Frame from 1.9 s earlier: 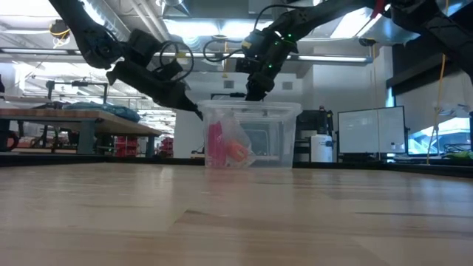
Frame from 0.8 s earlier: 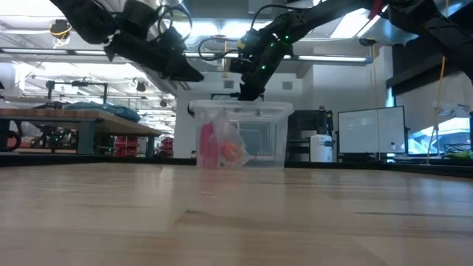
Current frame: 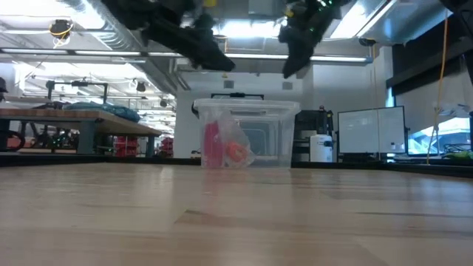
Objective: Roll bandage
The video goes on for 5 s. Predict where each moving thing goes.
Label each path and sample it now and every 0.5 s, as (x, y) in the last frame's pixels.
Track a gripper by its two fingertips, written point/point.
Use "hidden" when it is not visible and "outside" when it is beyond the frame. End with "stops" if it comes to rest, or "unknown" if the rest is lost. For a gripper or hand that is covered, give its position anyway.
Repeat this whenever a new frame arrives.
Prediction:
clear plastic storage box with lid: (247, 133) (247, 133) (247, 133) (247, 133) (244, 133) (242, 133) (243, 131) (238, 130) (235, 129) (233, 129) (231, 129)
robot's left gripper: (229, 70)/(232, 68) (264, 102)/(267, 102) (268, 114)/(271, 114) (269, 114)/(272, 113) (269, 115)/(272, 114) (269, 127)/(272, 126) (278, 120)/(281, 119) (280, 122)/(283, 121) (279, 124)/(282, 122) (279, 117)/(283, 115) (238, 85)/(240, 84)
robot's right gripper: (282, 73)/(283, 77) (309, 112)/(310, 114) (300, 137)/(302, 139) (292, 129)/(293, 132) (294, 118)/(294, 118) (287, 115)/(287, 115) (287, 115)/(287, 115) (280, 115)/(281, 115) (277, 111)/(277, 111) (287, 110)/(287, 109) (286, 84)/(286, 84)

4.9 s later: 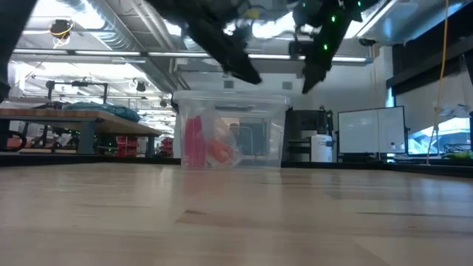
robot's left gripper: (259, 85)/(261, 84) (204, 101)/(206, 101) (195, 106)/(198, 107) (200, 111)/(203, 112) (209, 73)/(212, 73) (185, 60)/(184, 60) (150, 66)/(150, 65) (136, 68)/(136, 68) (128, 65)/(128, 65) stops
robot's right gripper: (302, 93)/(303, 93) (259, 97)/(259, 97) (258, 109)/(258, 109) (264, 111)/(265, 111) (270, 69)/(270, 69) (301, 66)/(301, 66) (337, 88)/(337, 88) (355, 93)/(355, 93) (361, 88)/(360, 88) stops

